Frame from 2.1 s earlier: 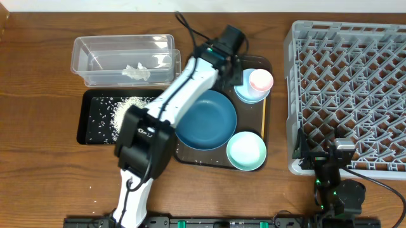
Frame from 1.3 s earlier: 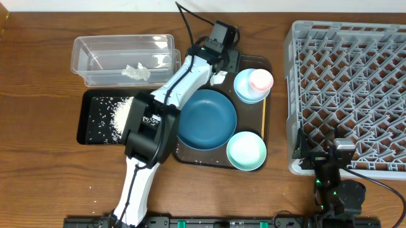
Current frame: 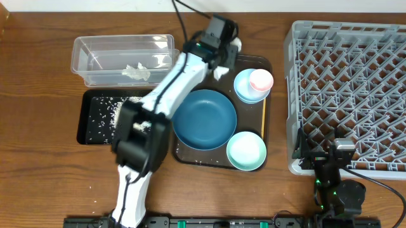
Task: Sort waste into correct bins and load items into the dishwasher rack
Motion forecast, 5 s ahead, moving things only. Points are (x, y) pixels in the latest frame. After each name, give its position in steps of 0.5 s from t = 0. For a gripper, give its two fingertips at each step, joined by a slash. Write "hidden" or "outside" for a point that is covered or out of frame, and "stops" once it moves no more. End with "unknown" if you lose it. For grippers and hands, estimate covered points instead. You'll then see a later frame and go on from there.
crumpled white napkin: (227, 58) (162, 48) (143, 60) stops
yellow-green snack wrapper: hidden (214, 58) (214, 58) (214, 58) (214, 58) hidden hidden hidden hidden hidden (124, 63)
robot's left gripper: (226, 50)/(227, 50) (156, 28)/(157, 28) (130, 46)/(142, 37) (173, 35)/(189, 31) (207, 49)/(224, 55) (214, 55)/(229, 65) (208, 52)/(222, 63) (211, 59)/(212, 59) (185, 18)/(186, 18) (121, 42)/(123, 39) (116, 49)/(127, 33)

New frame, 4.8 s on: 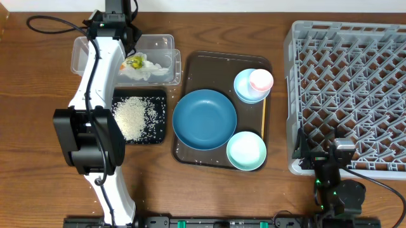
robot's left gripper: (118, 49)/(128, 35) (70, 53)/(81, 31) (11, 110)/(17, 80) (7, 115)/(14, 81) stops
robot's right gripper: (300, 129)/(333, 129) (300, 129)/(333, 129) (300, 129)/(333, 129) (300, 129)/(333, 129) (308, 123)/(341, 120) (327, 128)/(355, 117) (299, 57)/(334, 41) (229, 61)/(255, 43) (224, 77)/(245, 65) (235, 85)/(258, 81) (238, 90)/(261, 87)

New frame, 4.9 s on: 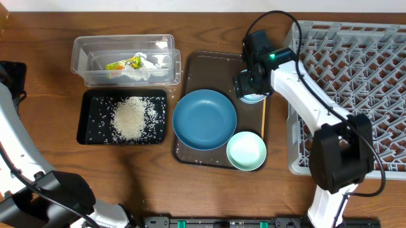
pink cup: (259, 82) (259, 82) (259, 82) hidden hidden (341, 47) (361, 57) (368, 63) (374, 68) (373, 71) (374, 72)
robot's right gripper: (238, 91)/(262, 87) (243, 87)/(253, 85) (247, 84)/(251, 83) (249, 83)/(249, 83) (307, 37)/(307, 37) (348, 42)/(348, 42) (376, 53)/(376, 53) (373, 57)/(373, 57) (392, 66)/(392, 66) (383, 69)/(383, 69) (385, 72)/(385, 72)

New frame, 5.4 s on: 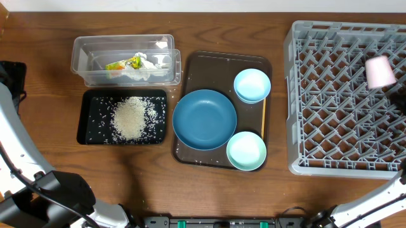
pink cup: (380, 72) (378, 88) stops
light blue bowl: (252, 86) (252, 86) (252, 86) (252, 86) (252, 86) (250, 85) (262, 58) (307, 43) (334, 42) (334, 52) (347, 56)
robot's right gripper: (393, 96)/(393, 97) (405, 96)/outside (367, 48)/(376, 54) (241, 56)/(260, 52) (220, 84)/(235, 81) (230, 87)/(231, 86) (241, 58)/(241, 58) (315, 26)/(315, 26) (329, 39)/(329, 39) (330, 46)/(330, 46) (344, 59)/(344, 59)

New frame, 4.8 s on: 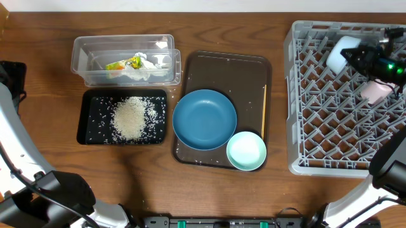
light blue bowl: (343, 54) (351, 60) (357, 71) (358, 73) (359, 75) (350, 77) (351, 80) hidden hidden (351, 80) (351, 80)
robot's right gripper: (342, 53)/(342, 53) (346, 67)/(347, 68) (361, 65)/(365, 69) (386, 54)/(391, 57) (372, 69)/(373, 70) (352, 71)/(354, 72) (333, 57)/(339, 61) (244, 64)/(266, 64) (176, 114)/(199, 94) (175, 146)/(187, 130) (182, 152)/(193, 136)

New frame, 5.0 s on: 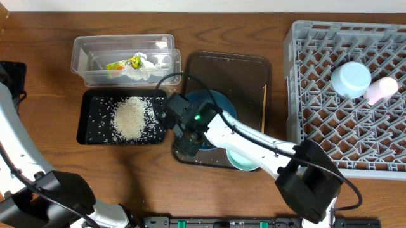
dark blue plate: (204, 120) (204, 120) (204, 120) (216, 116) (275, 98) (333, 80) (369, 101) (354, 100) (349, 100) (348, 97) (348, 94)
robot's right gripper: (182, 152)/(193, 136) (188, 153)/(193, 145) (189, 154)/(193, 146) (186, 142)/(186, 142) (192, 106)/(192, 106) (296, 62)/(296, 62) (339, 74)/(339, 74) (344, 82)/(344, 82) (348, 92)/(348, 92) (351, 84)/(351, 84) (347, 87)/(347, 87)

